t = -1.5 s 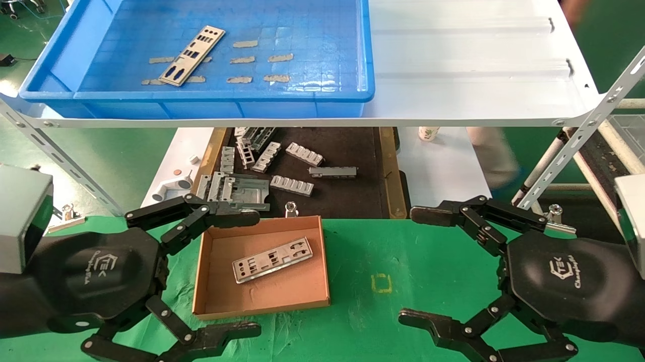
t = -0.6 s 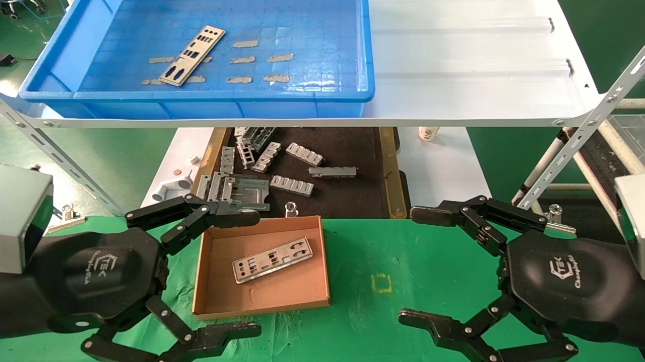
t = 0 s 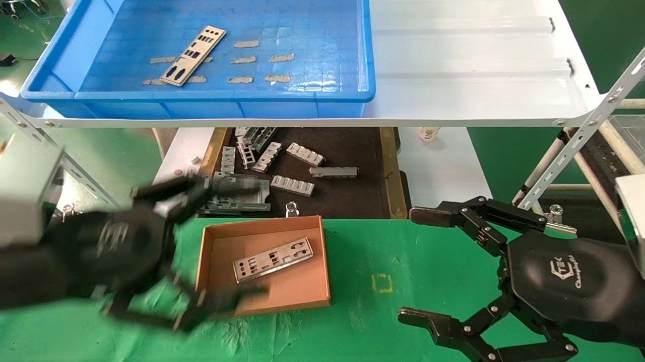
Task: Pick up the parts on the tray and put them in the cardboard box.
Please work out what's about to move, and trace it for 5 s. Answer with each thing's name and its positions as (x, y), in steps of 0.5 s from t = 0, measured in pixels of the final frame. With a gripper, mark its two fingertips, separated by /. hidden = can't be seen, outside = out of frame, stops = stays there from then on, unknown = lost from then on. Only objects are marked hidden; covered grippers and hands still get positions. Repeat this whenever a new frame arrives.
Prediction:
silver metal I/O plate: (192, 55) (192, 55) (192, 55) (192, 55) (192, 55) (192, 55) (187, 54) (188, 52) (190, 22) (220, 46) (242, 112)
left gripper: (262, 185)/(268, 291) (236, 126)/(255, 202) (210, 67)/(243, 113) (188, 22)/(231, 44) (181, 31)/(225, 50) (183, 37)/(221, 53) (183, 34)/(210, 44) (187, 33)/(211, 42) (204, 0)/(224, 6) (239, 19)/(250, 46) (267, 87)/(271, 123)
right gripper: (410, 214)/(398, 316) (403, 227)/(394, 297) (395, 240)/(390, 278) (389, 251)/(387, 263) stops

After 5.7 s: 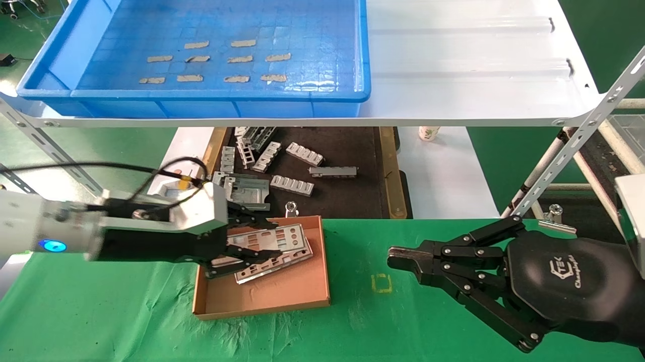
silver metal I/O plate: (256, 250) (265, 266) (270, 257) stops
left gripper: (277, 225)/(281, 253) (283, 246)/(290, 269) (283, 238)/(291, 260) (288, 239)/(296, 261) (287, 229)/(299, 263) (286, 219)/(302, 264) (285, 212)/(302, 266) (284, 209)/(299, 269) (274, 208)/(285, 289) (259, 219)/(260, 332) (258, 219)/(257, 336)
right gripper: (389, 252)/(388, 261) (389, 252)/(388, 261) (389, 252)/(388, 261) (389, 252)/(388, 261) (389, 250)/(387, 264) (389, 248)/(386, 267) (393, 240)/(387, 278) (401, 223)/(391, 300) (409, 215)/(397, 314) stops

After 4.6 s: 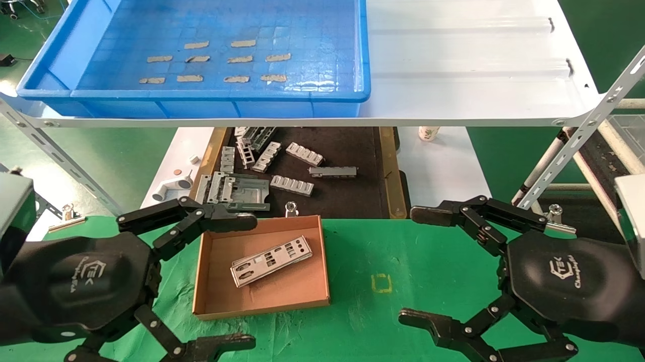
left gripper: (256, 221)/(255, 342) (258, 218)/(258, 334) (259, 216)/(260, 329) stops

